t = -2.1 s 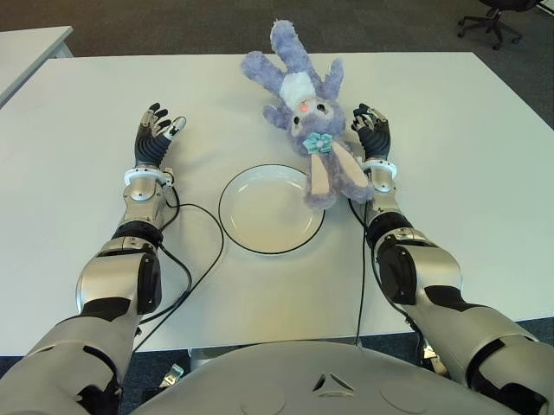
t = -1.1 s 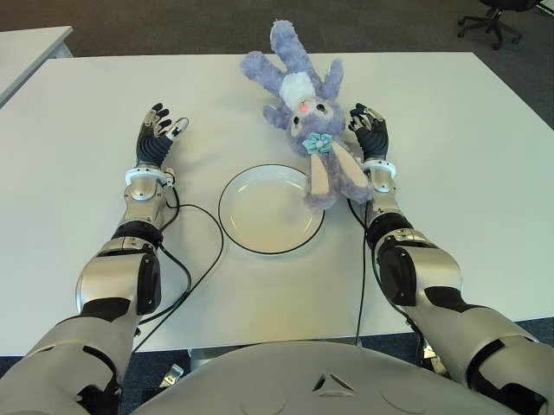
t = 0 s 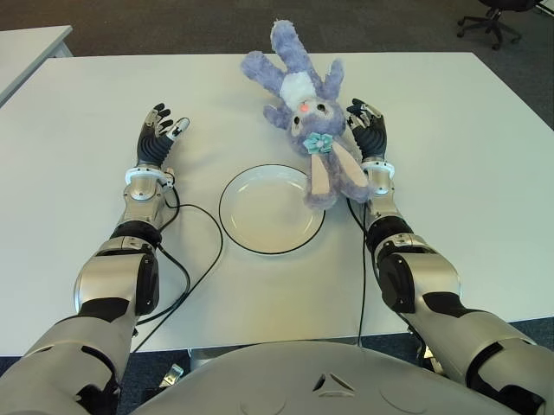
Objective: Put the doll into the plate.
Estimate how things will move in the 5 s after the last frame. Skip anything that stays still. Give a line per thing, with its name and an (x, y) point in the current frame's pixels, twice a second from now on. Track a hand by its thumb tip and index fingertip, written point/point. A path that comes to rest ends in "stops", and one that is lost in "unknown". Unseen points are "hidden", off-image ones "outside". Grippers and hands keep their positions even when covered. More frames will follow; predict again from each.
right robot hand: (351, 118)/(354, 100) (351, 117)/(355, 98) (352, 116)/(357, 97) (352, 115)/(358, 96) (352, 112)/(367, 89) (359, 109)/(382, 80) (369, 107)/(395, 73) (373, 104)/(403, 69) (372, 102)/(403, 66) (366, 100)/(398, 63) (353, 95)/(384, 59)

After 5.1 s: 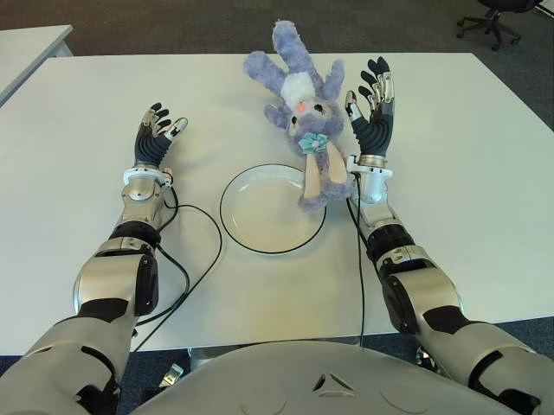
right robot hand: (351, 93)/(381, 58) (339, 95)/(372, 56) (336, 96)/(371, 55) (334, 97)/(370, 54) (335, 98)/(363, 56) (324, 102)/(347, 55) (332, 100)/(355, 54) (355, 96)/(391, 54) (379, 97)/(431, 58) (391, 98)/(444, 61) (403, 95)/(453, 62)

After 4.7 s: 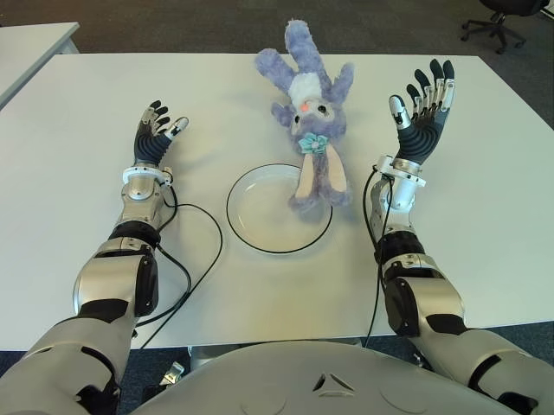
purple plush rabbit doll: (309, 113) (311, 114) (314, 114) (316, 114) (316, 114) (316, 114) (317, 114) (319, 115) (320, 115) stops
right robot hand: (395, 97)/(448, 61) (408, 94)/(457, 62) (421, 91)/(466, 63) (434, 88)/(477, 64) (439, 88)/(484, 65) (438, 88)/(485, 64) (427, 90)/(476, 61) (415, 92)/(466, 58) (402, 94)/(456, 55) (388, 99)/(437, 55) (381, 101)/(427, 55)

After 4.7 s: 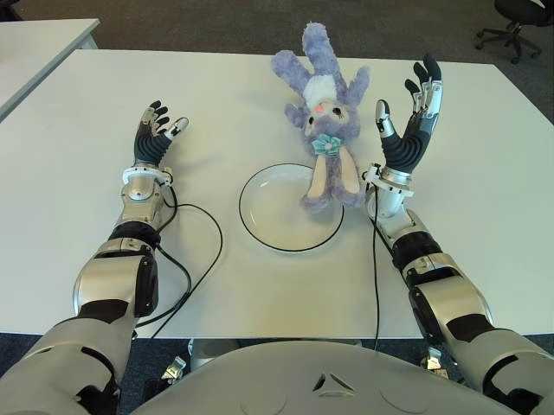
right robot hand: (382, 101)/(428, 55) (381, 101)/(425, 55) (379, 101)/(422, 55) (380, 102)/(419, 56) (378, 103)/(415, 57) (375, 105)/(408, 61) (366, 108)/(393, 70) (344, 116)/(363, 77) (338, 125)/(354, 86) (338, 130)/(348, 93) (341, 132)/(351, 94)

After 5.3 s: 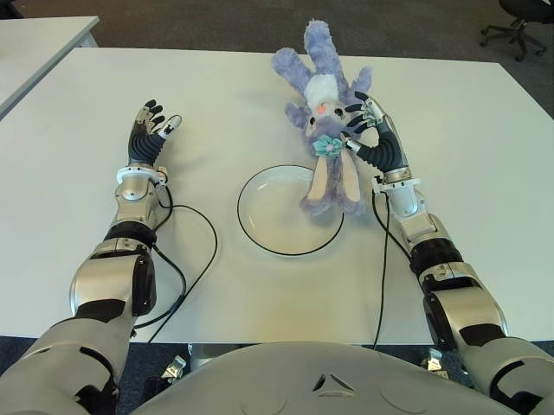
purple plush rabbit doll: (325, 116) (331, 116) (335, 116) (340, 117) (342, 117) (346, 118) (347, 118) (344, 118) (342, 117) stops
right robot hand: (342, 134)/(356, 93) (344, 139)/(361, 98) (347, 145)/(364, 106) (351, 153)/(367, 116) (352, 161)/(369, 123) (354, 165)/(371, 127) (356, 167)/(373, 129) (357, 168)/(373, 130) (358, 170)/(374, 132) (359, 172)/(376, 134) (361, 175)/(377, 136)

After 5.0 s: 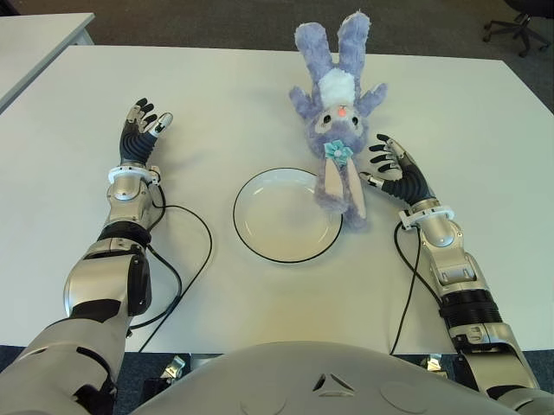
right robot hand: (361, 175)/(377, 136) (362, 177)/(378, 138) (363, 179)/(379, 140) (364, 179)/(378, 141) (363, 179)/(376, 141) (363, 180)/(375, 142) (364, 179)/(375, 143) (363, 181)/(371, 144) (360, 182)/(368, 144) (357, 183)/(364, 146) (353, 185)/(359, 147)

